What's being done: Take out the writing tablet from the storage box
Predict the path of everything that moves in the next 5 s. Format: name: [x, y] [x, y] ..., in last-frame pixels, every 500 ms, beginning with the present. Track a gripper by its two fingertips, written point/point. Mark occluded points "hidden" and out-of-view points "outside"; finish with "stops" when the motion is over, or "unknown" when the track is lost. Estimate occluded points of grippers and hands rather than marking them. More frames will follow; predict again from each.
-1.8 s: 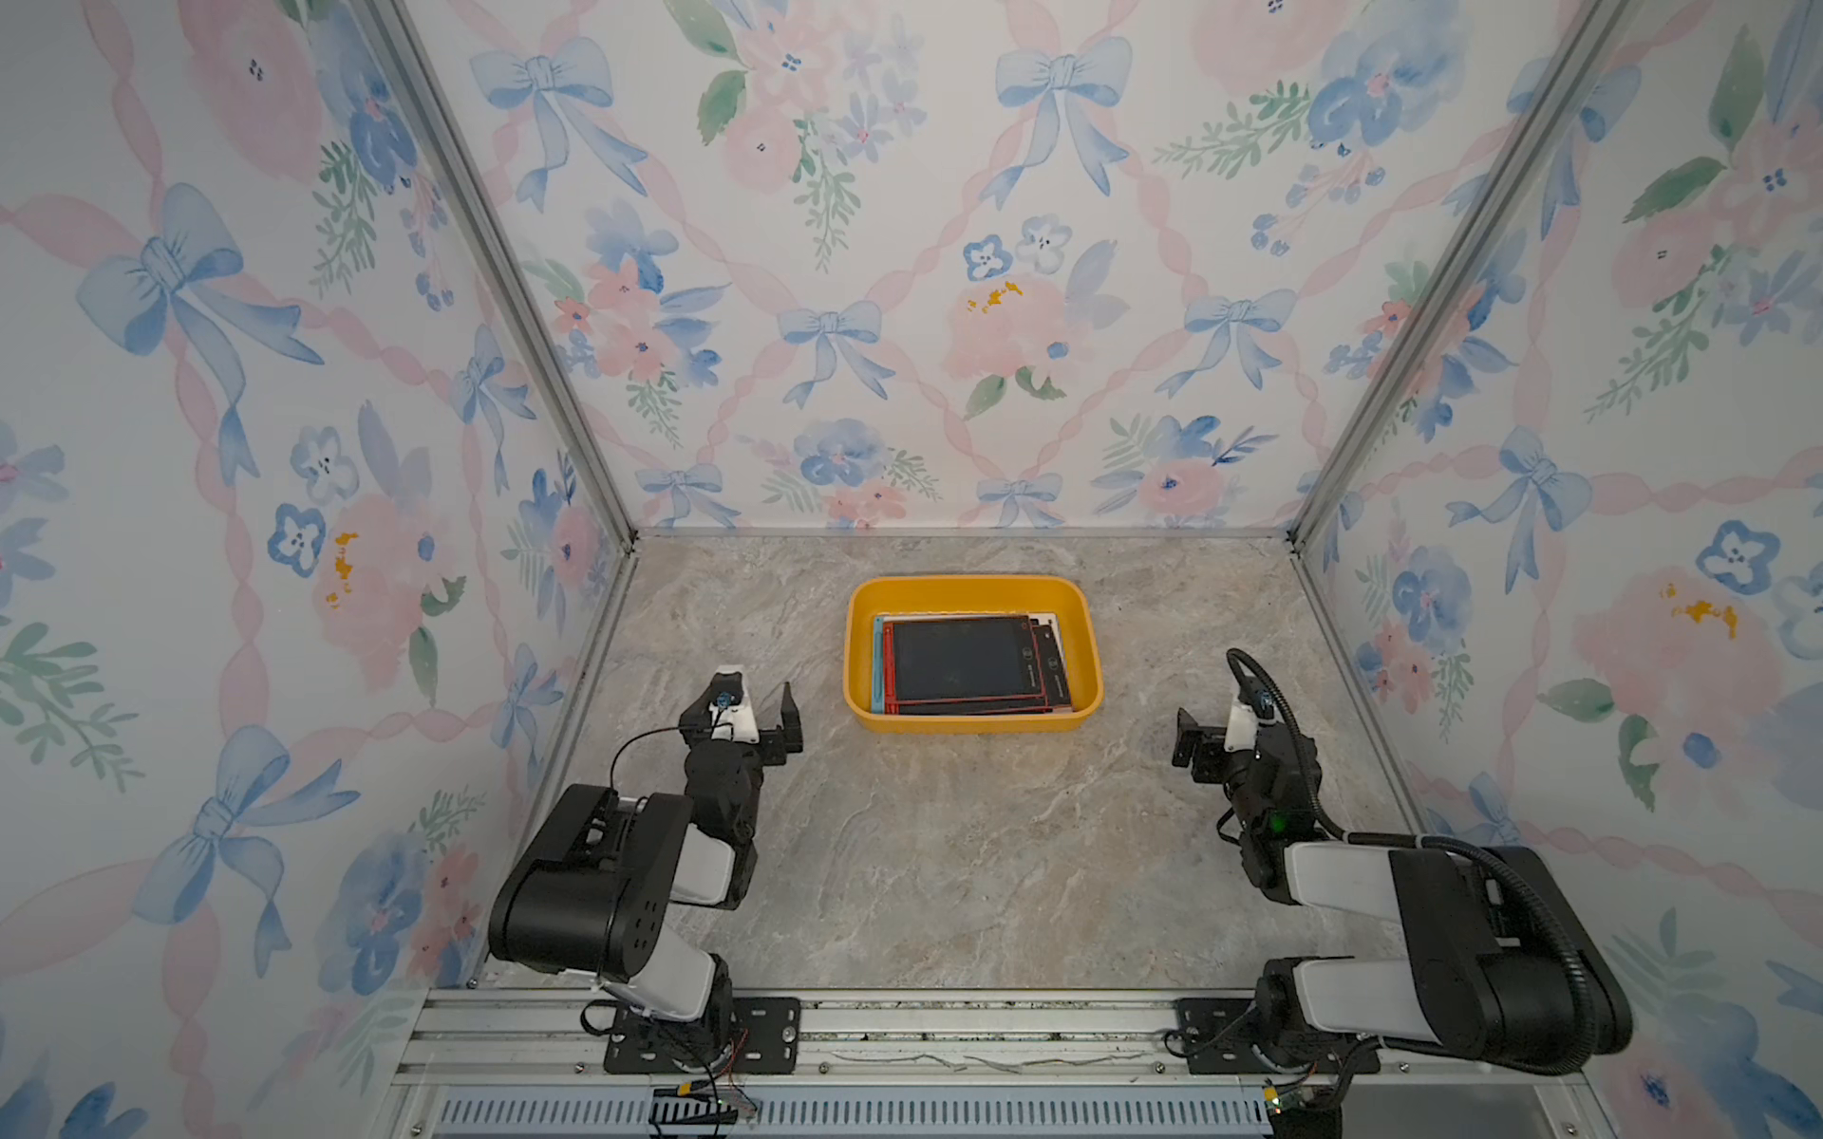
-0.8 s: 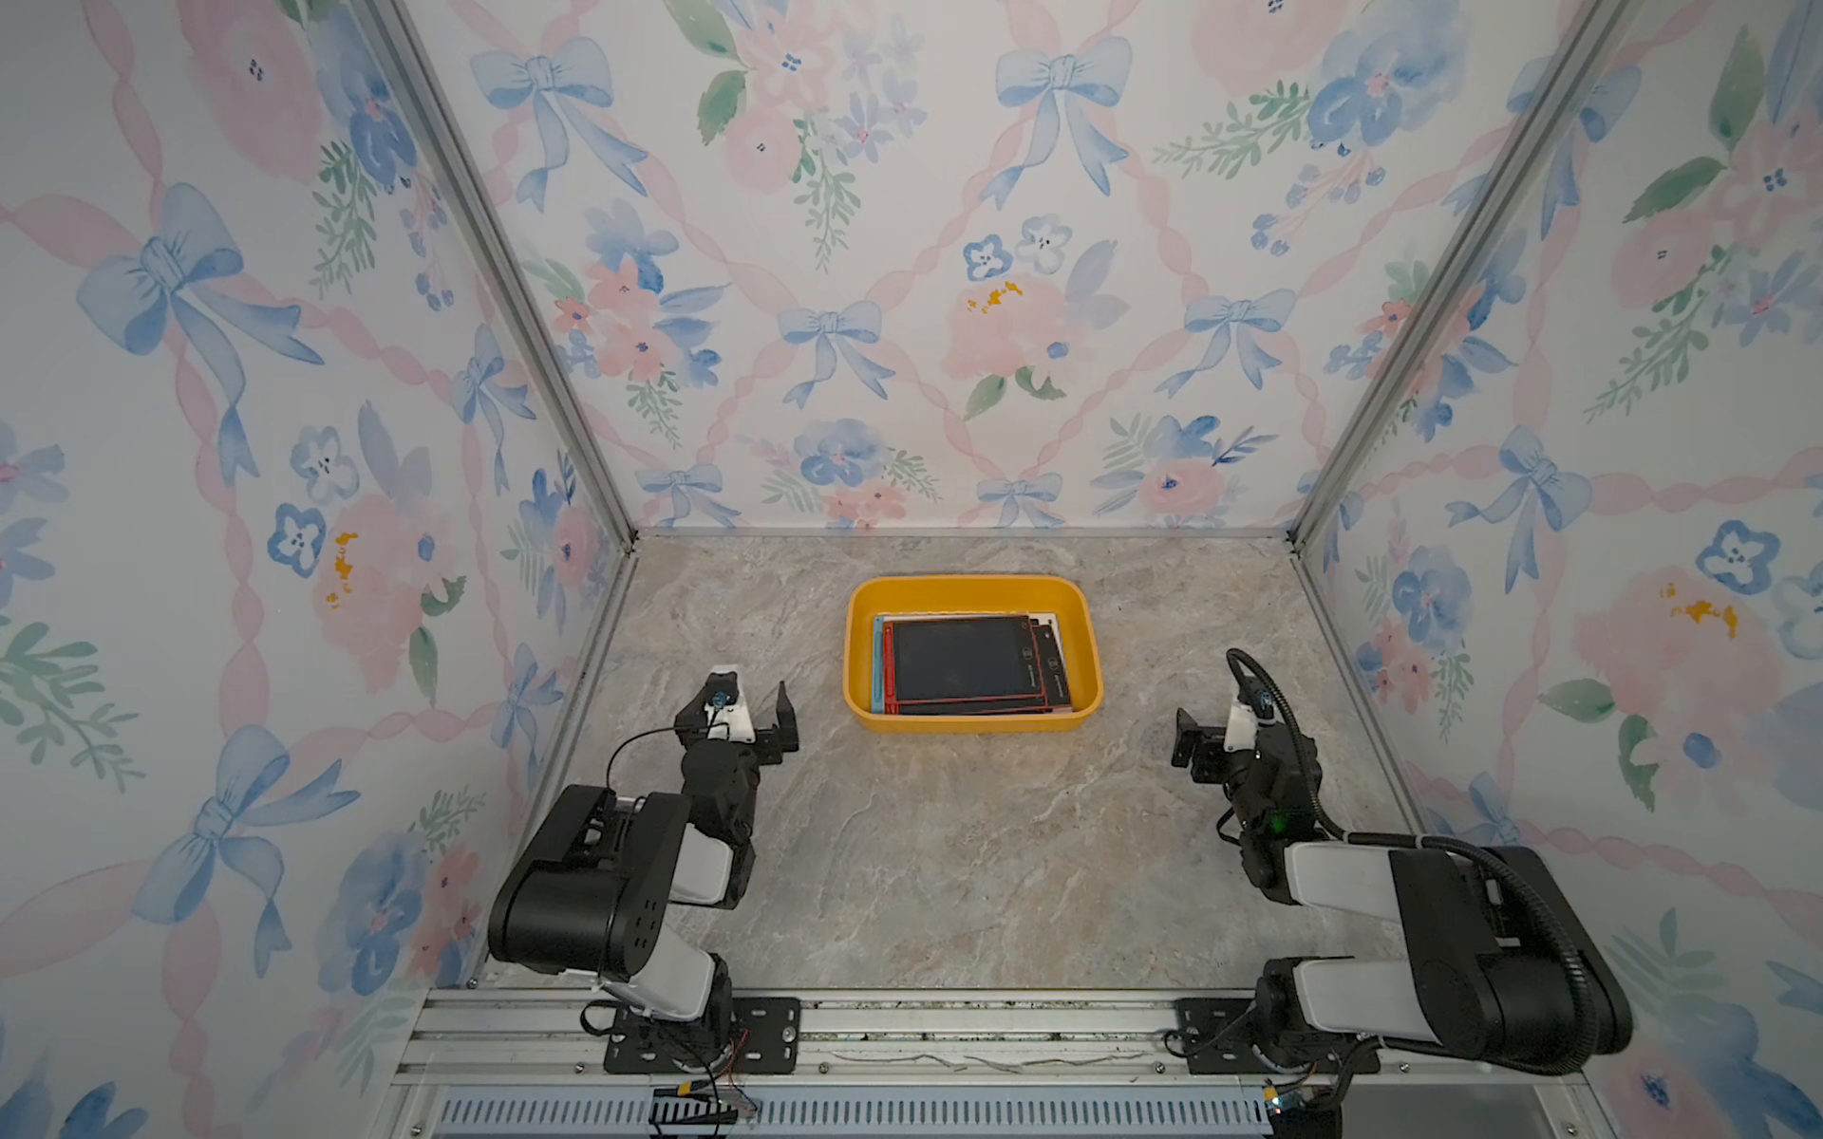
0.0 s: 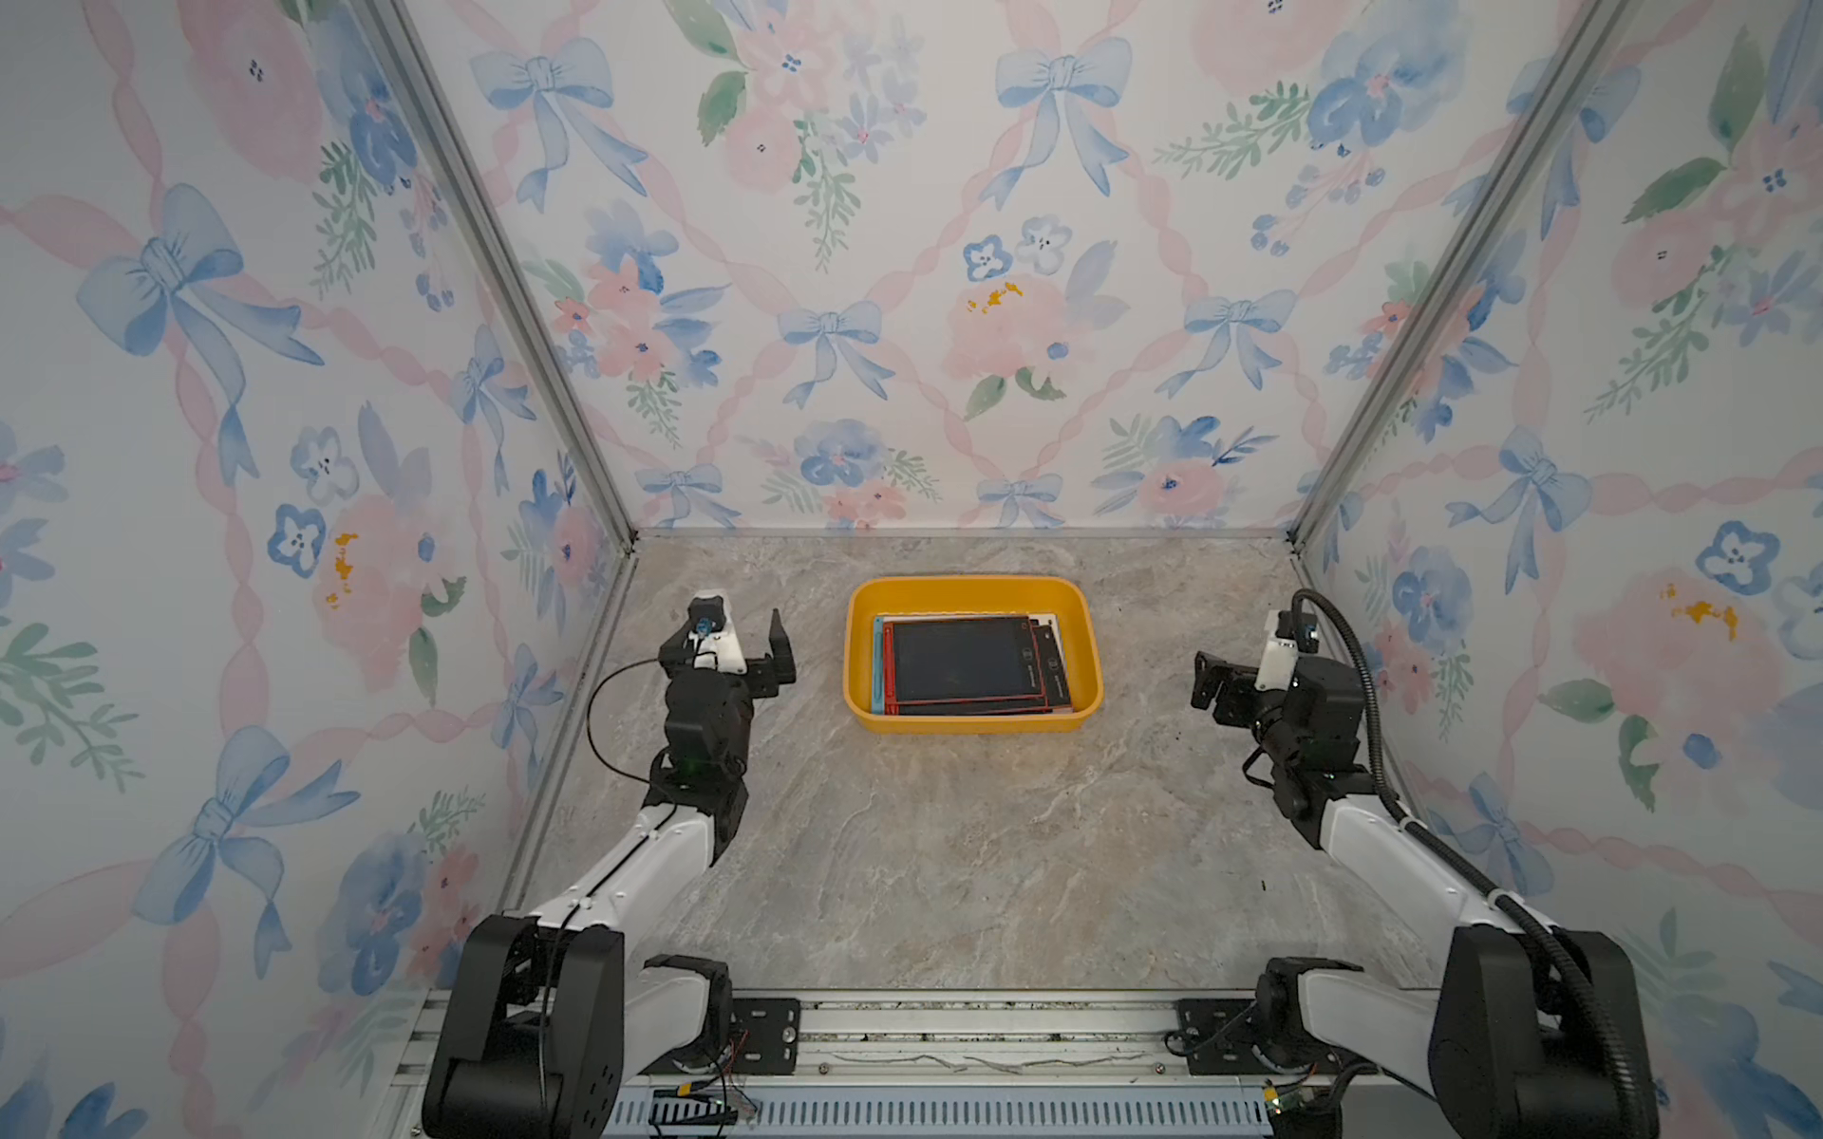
robot's left gripper: [702, 618]/[777, 613] [714, 589]/[787, 581] [784, 581]/[836, 581] [820, 630]/[868, 628] [839, 642]/[872, 639] [845, 645]/[871, 643] [849, 648]/[865, 647] stops
robot's right gripper: [1184, 654]/[1246, 657] [1142, 599]/[1199, 610] [1036, 591]/[1082, 607] [1001, 622]/[1049, 638] [1001, 638]/[1048, 655] stops

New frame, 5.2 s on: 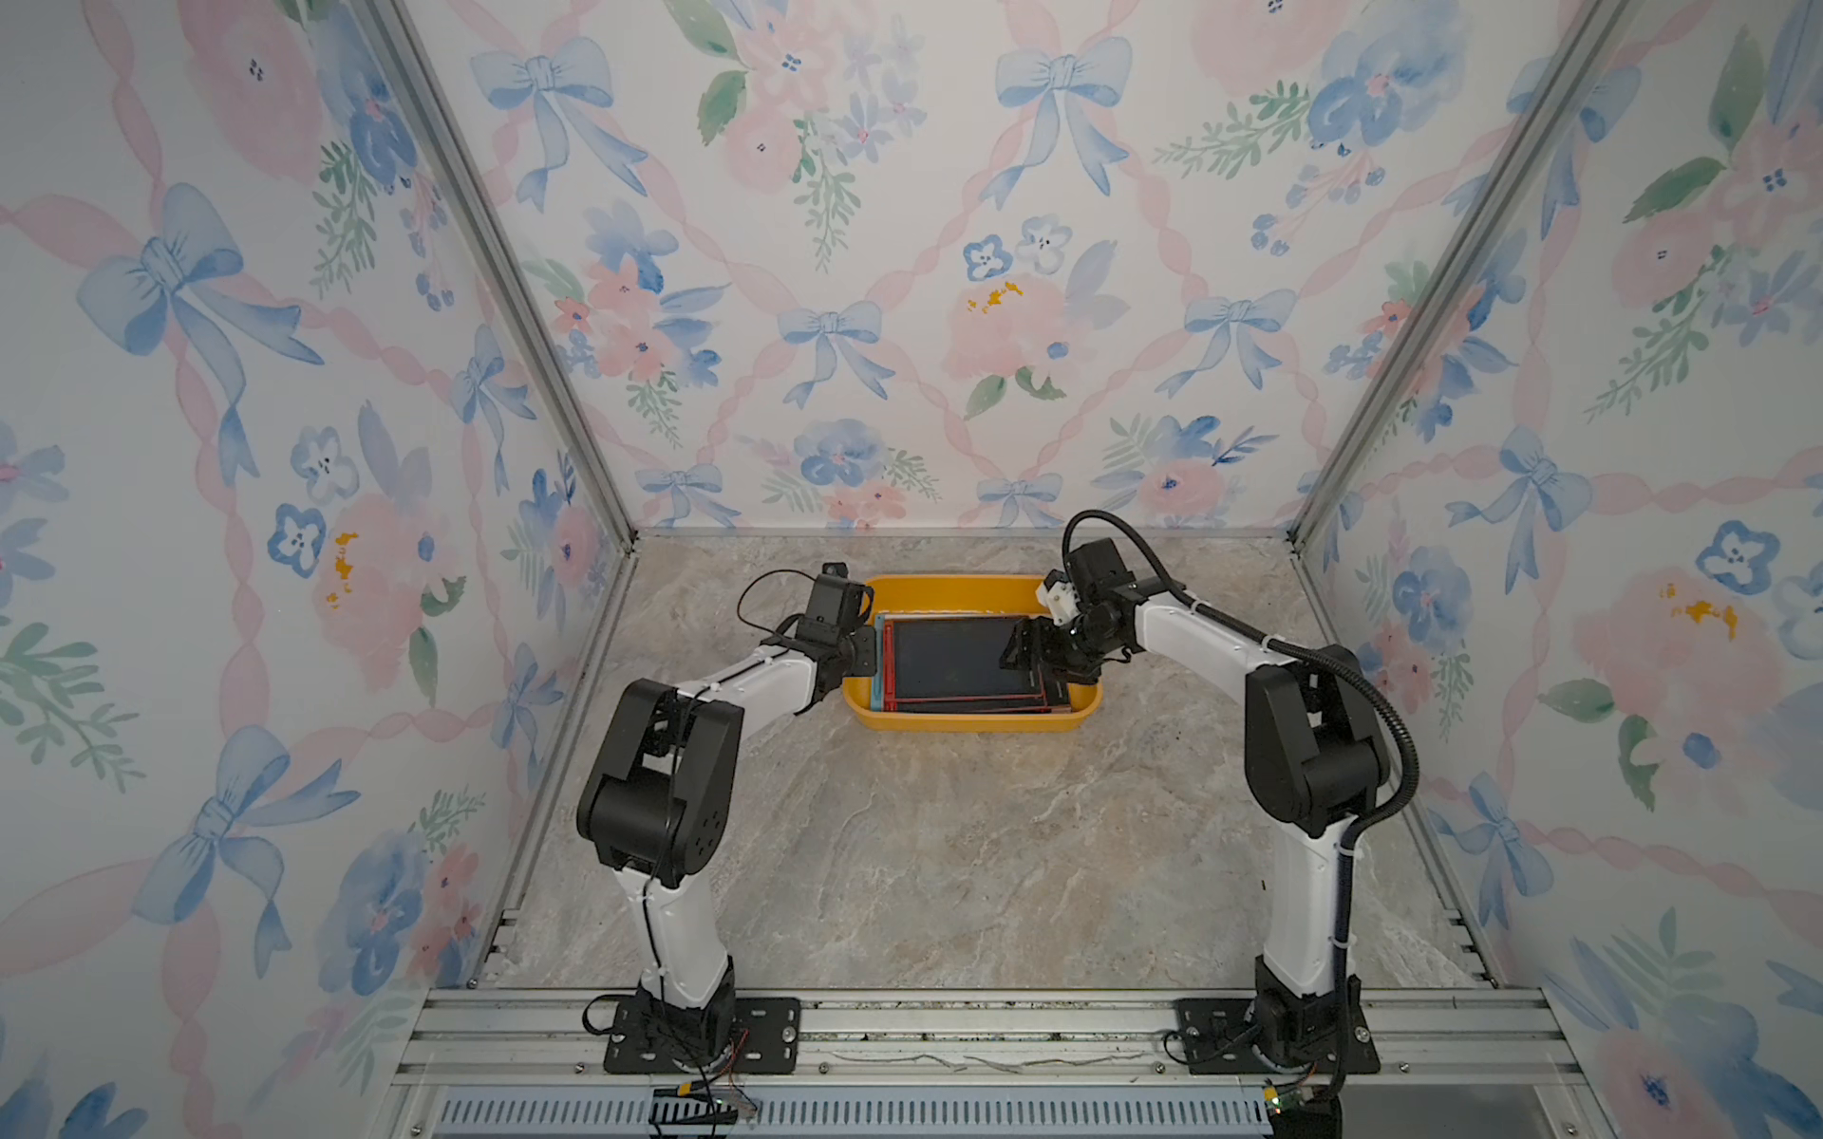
red-framed writing tablet: [963, 661] [955, 657] [943, 653] [937, 650] [937, 649] [935, 647] [933, 643] [932, 639] [944, 631] [983, 601] [1079, 563]
robot's right gripper: [999, 653]/[1034, 669] [993, 655]/[1023, 669] [987, 653]/[1015, 669] [979, 646]/[999, 667] [978, 652]/[992, 670] [983, 660]/[989, 669] [986, 655]/[989, 660] [986, 649]/[987, 650] [992, 650]/[993, 651] [1025, 623]/[1026, 624] [1132, 583]/[1132, 585]

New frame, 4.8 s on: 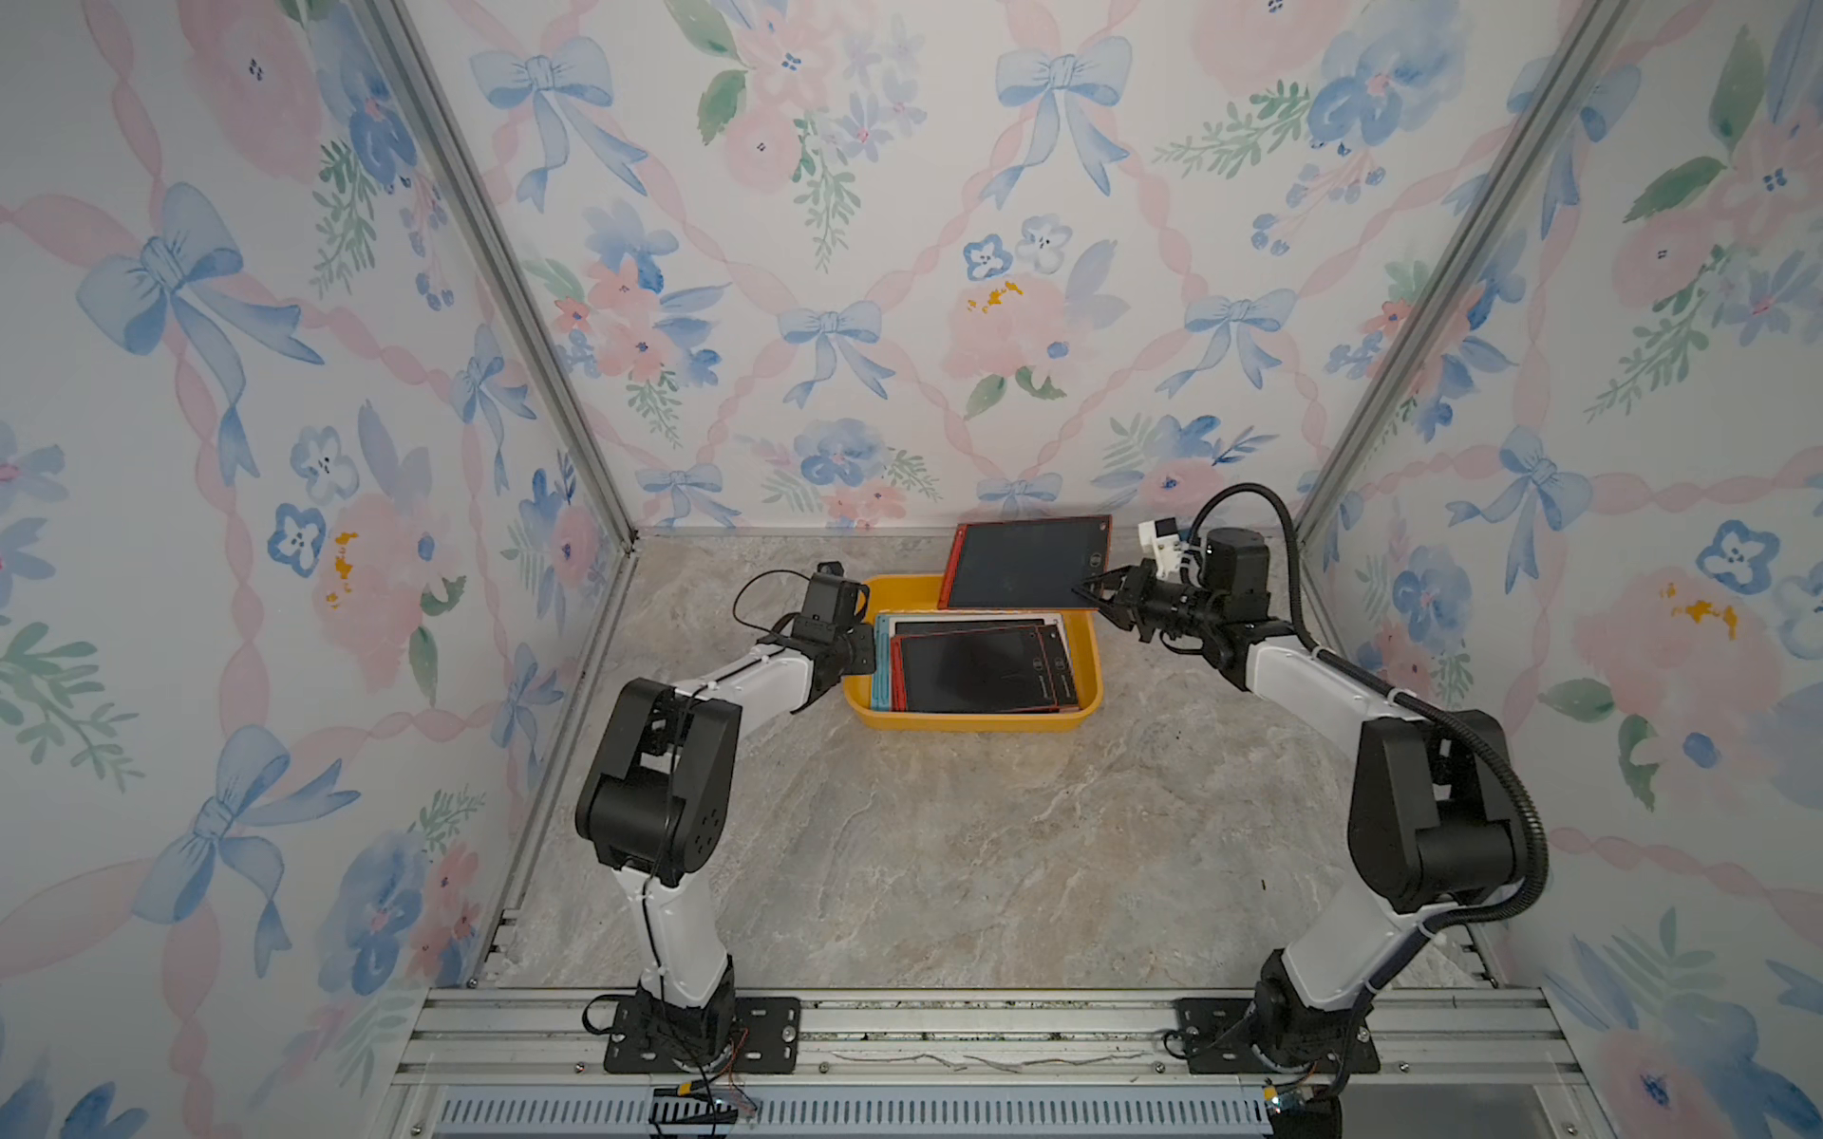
red-framed writing tablet: [1025, 564] [1159, 561] [1231, 588] [1253, 620] [1253, 639] [1250, 643] [1241, 645] stops
robot's right gripper: [1080, 592]/[1080, 593] [1197, 603]/[1196, 605] [1257, 631]/[1257, 633] [1271, 660]/[1270, 662] [1272, 673]/[1271, 676] [1250, 673]/[1248, 684] [1242, 672]/[1240, 690] [1234, 670]/[1234, 694] [1235, 670]/[1238, 698] [1223, 666]/[1231, 696] [1142, 591]/[1177, 628]

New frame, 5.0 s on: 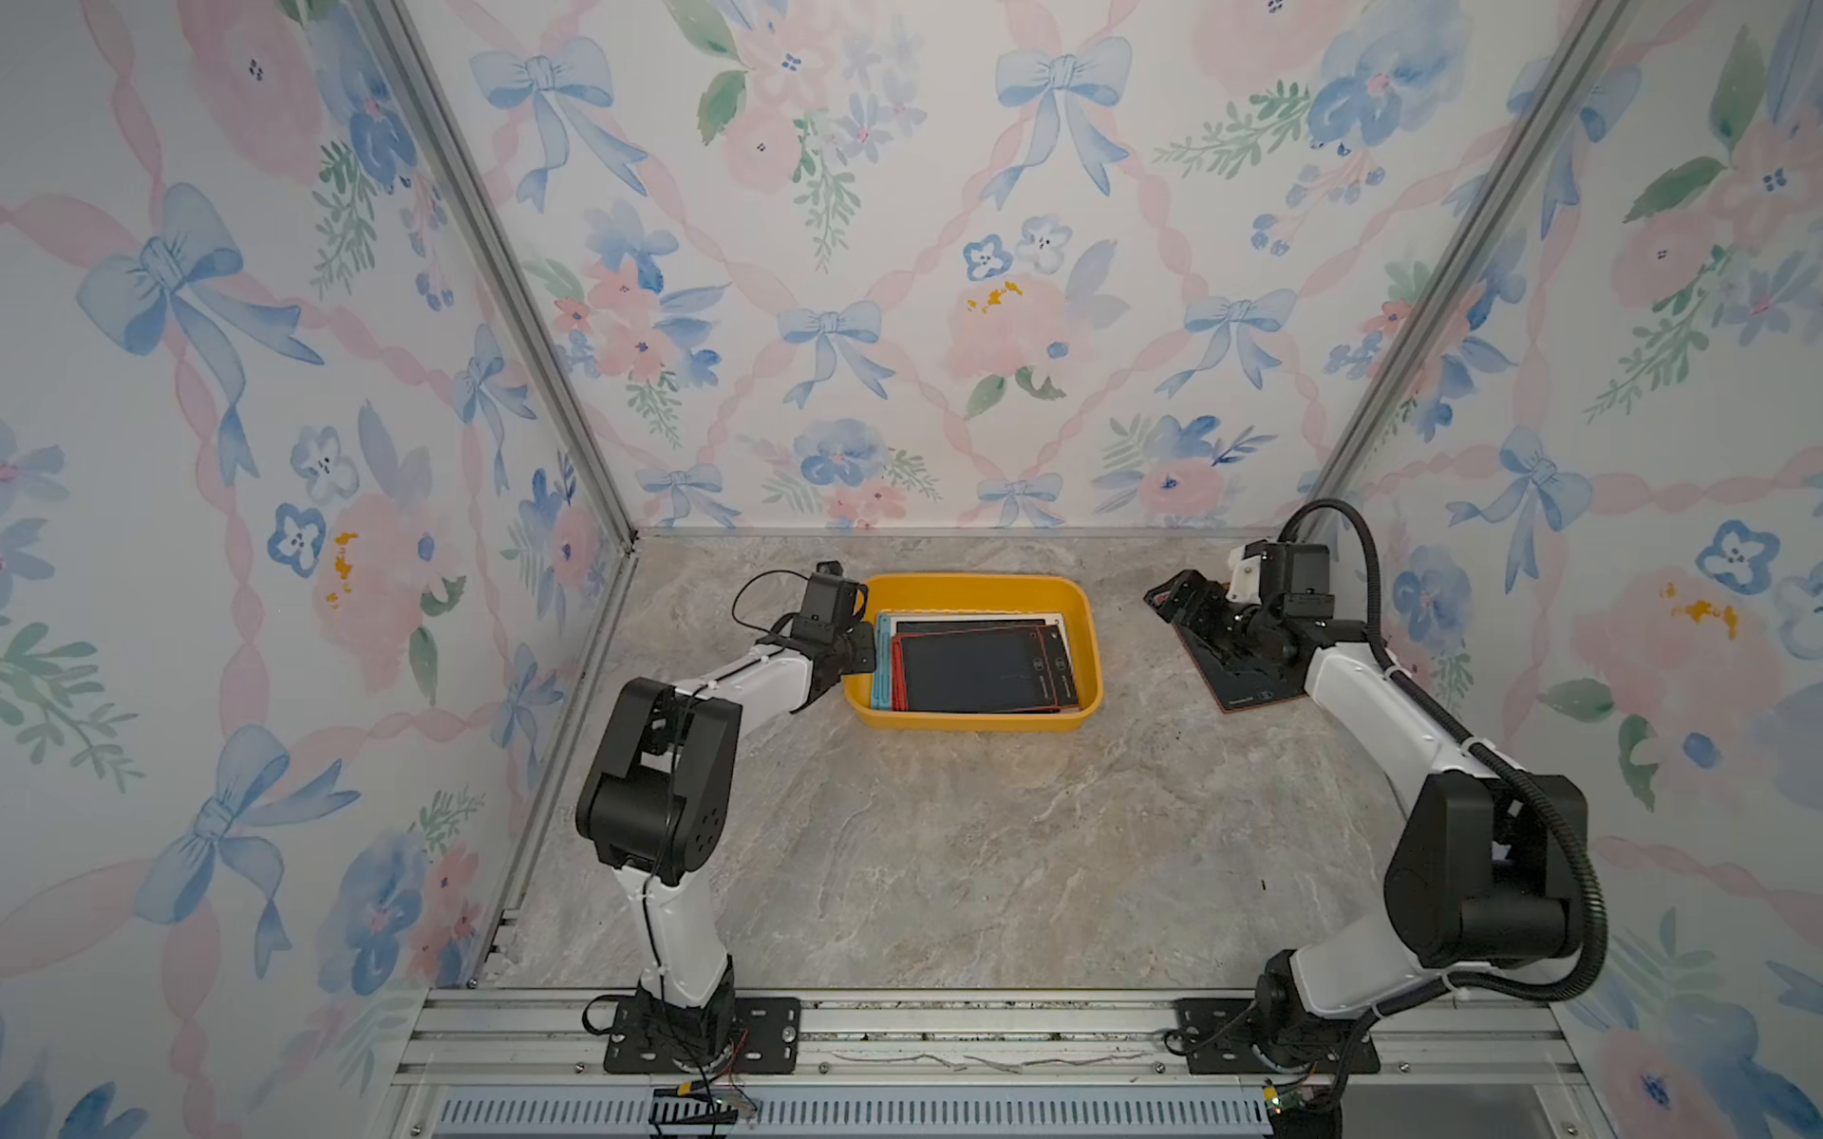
robot's right gripper: [1142, 591]/[1177, 628] [1050, 604]/[1095, 624] [1003, 623]/[1051, 640] [997, 638]/[1047, 653] [994, 653]/[1045, 667] [984, 659]/[1032, 672] [975, 649]/[1016, 666] stops

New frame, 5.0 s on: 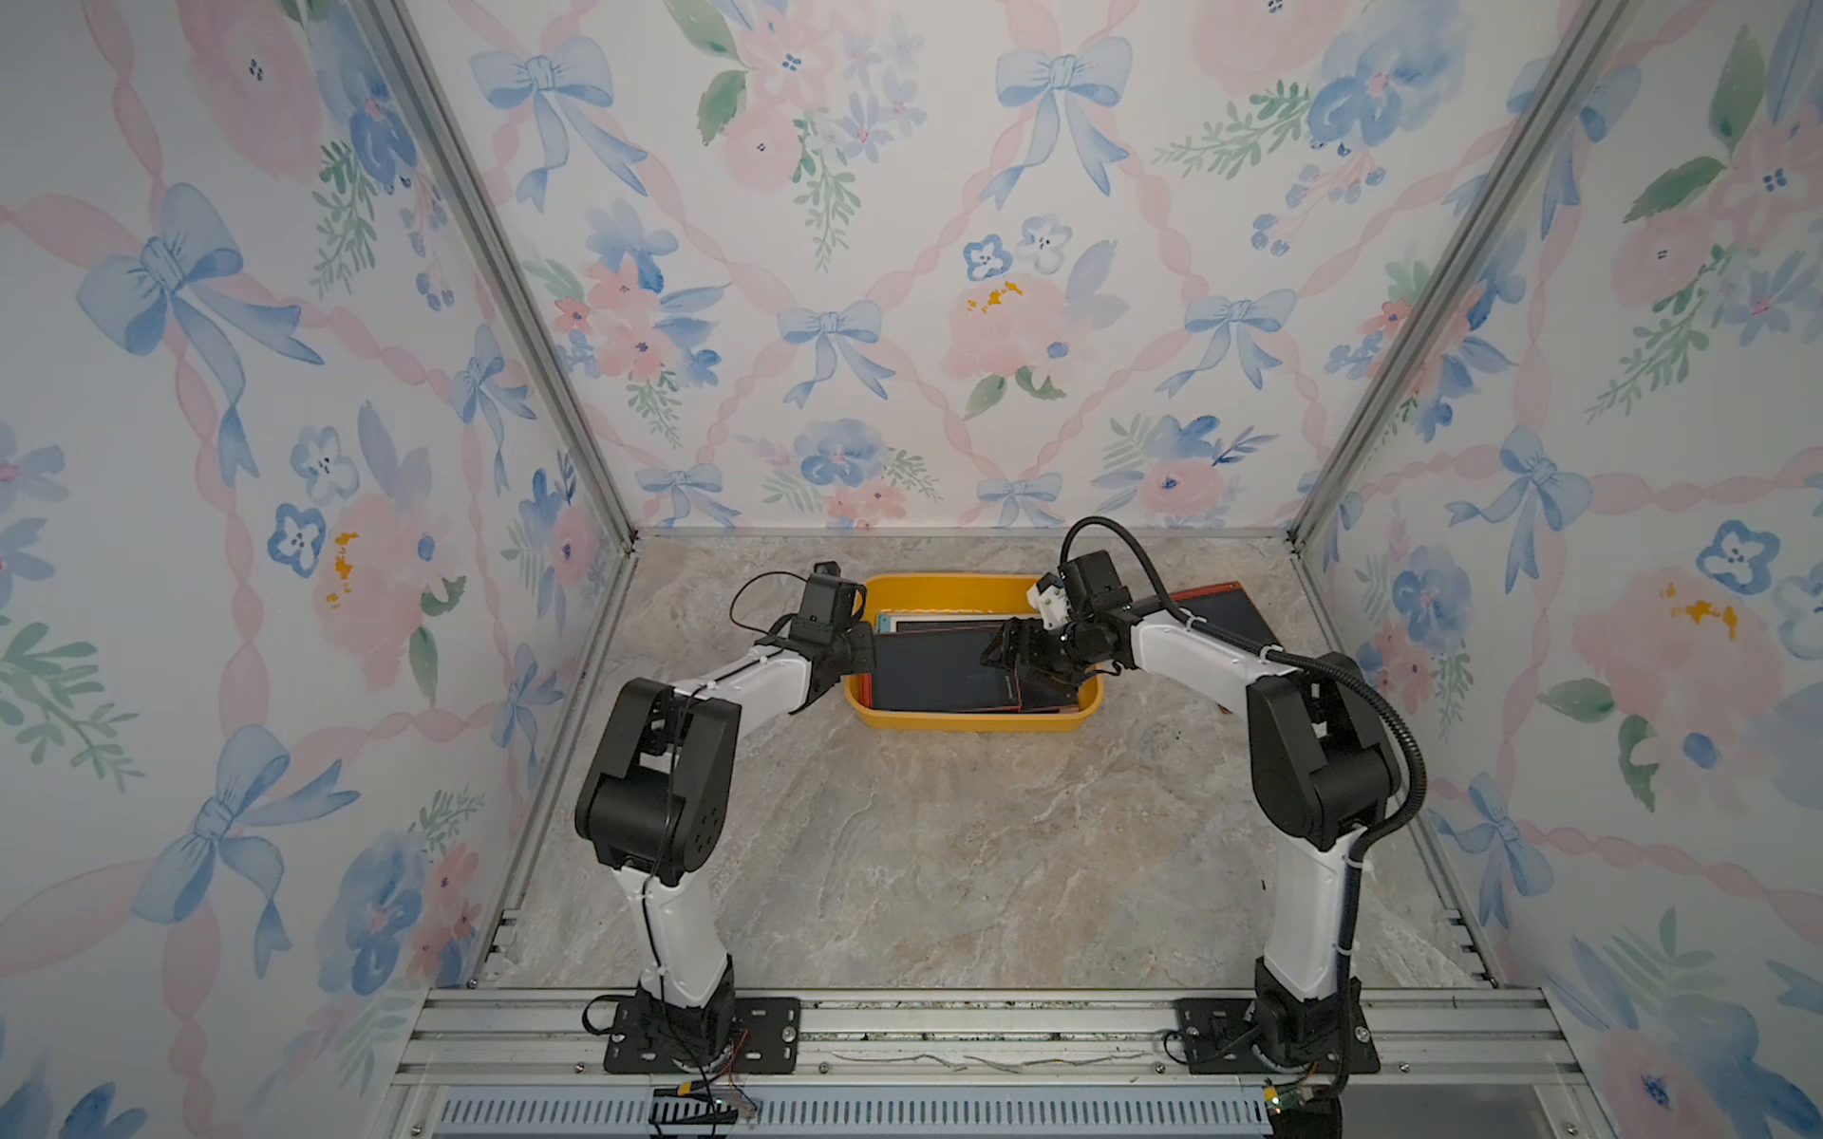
robot's right gripper: [985, 651]/[1018, 672] [977, 659]/[1010, 678] [974, 659]/[1007, 680] [972, 653]/[1003, 675] [970, 645]/[998, 669] [973, 646]/[994, 667] [975, 650]/[991, 666] [977, 651]/[989, 664] [978, 651]/[987, 660] [979, 649]/[984, 654] [979, 642]/[981, 644]

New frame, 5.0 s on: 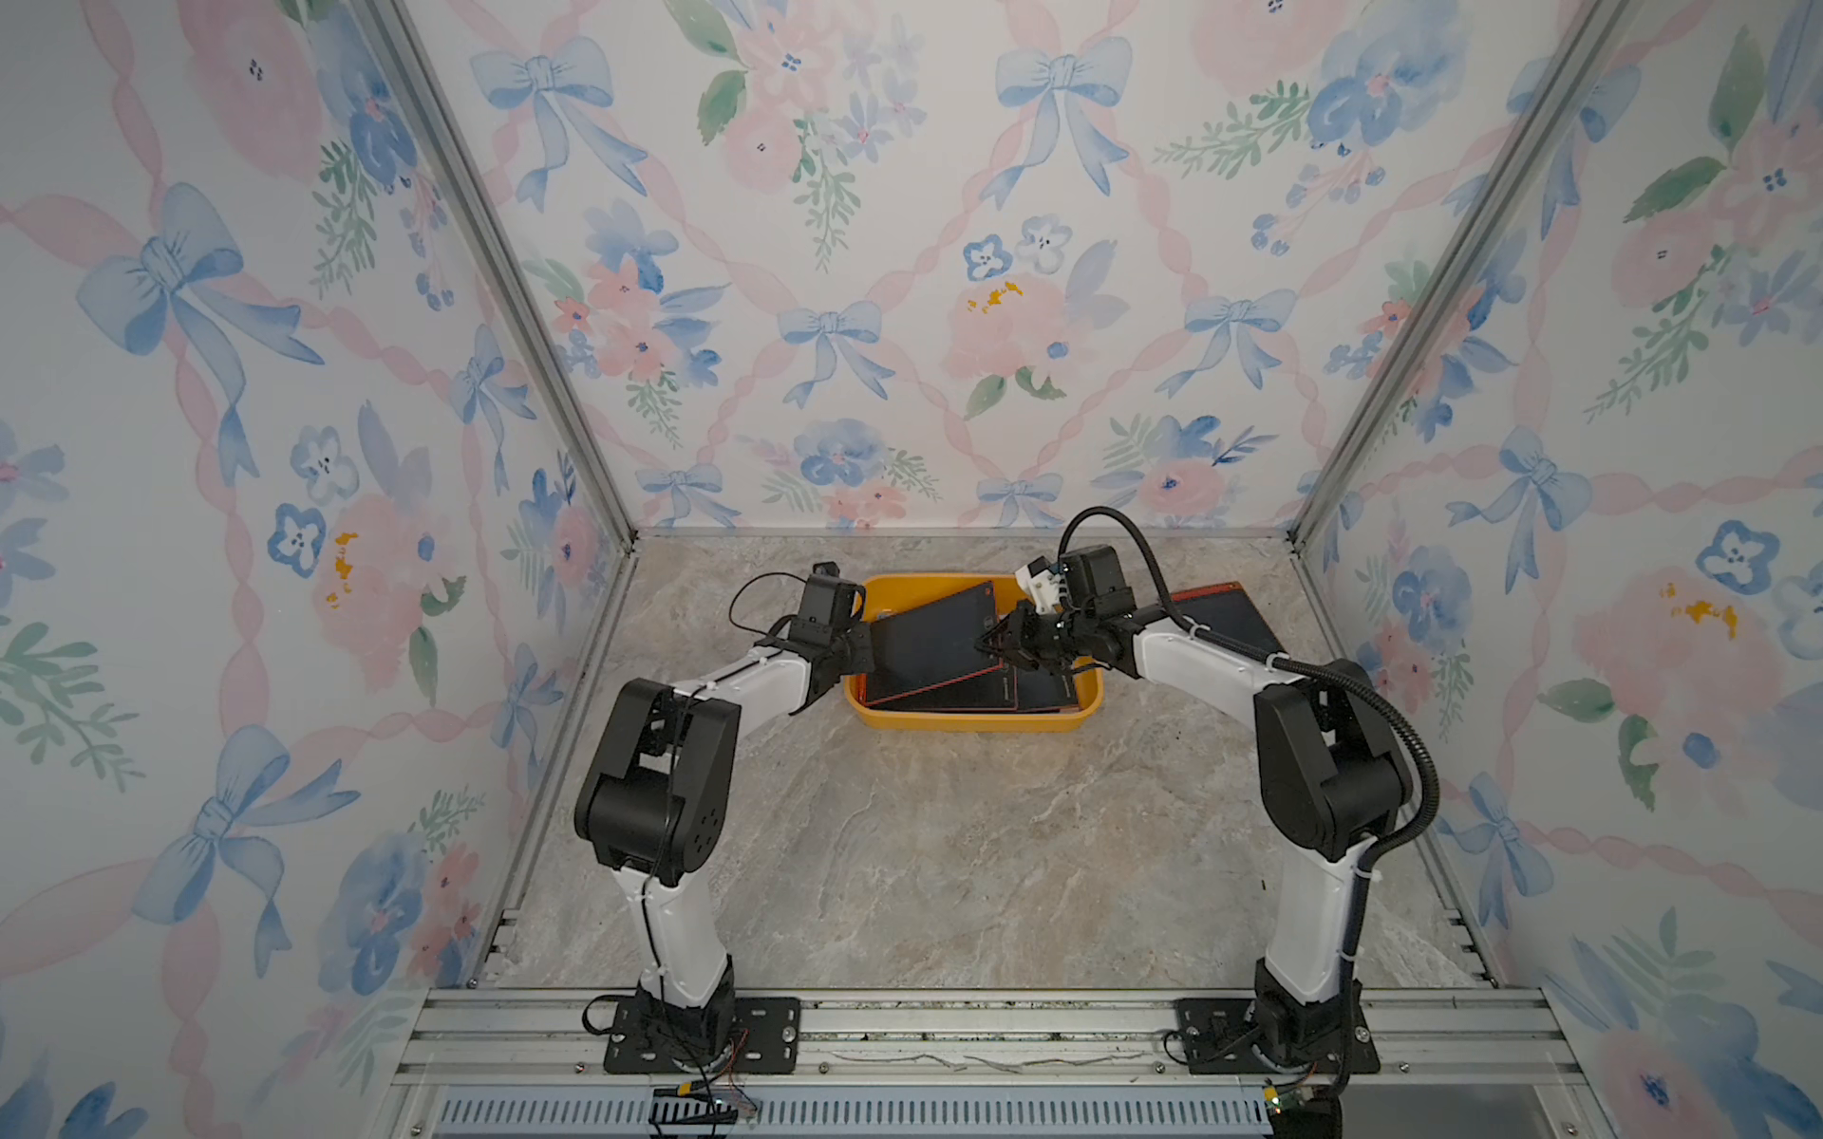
red-framed writing tablet: [929, 644] [930, 640] [939, 634] [958, 624] [988, 607] [1047, 569] [1128, 567] [1170, 589] [1174, 615] [1165, 638] [1162, 649]
robot's right gripper: [979, 642]/[982, 645] [981, 639]/[982, 640] [990, 628]/[991, 629] [1008, 620]/[1009, 621] [1034, 614]/[1035, 615] [1100, 585]/[1101, 587] [1167, 588]/[1168, 590] [1199, 601]/[1199, 603] [1198, 627]/[1199, 629] [1162, 654]/[1163, 656] [1145, 669]/[1146, 671]

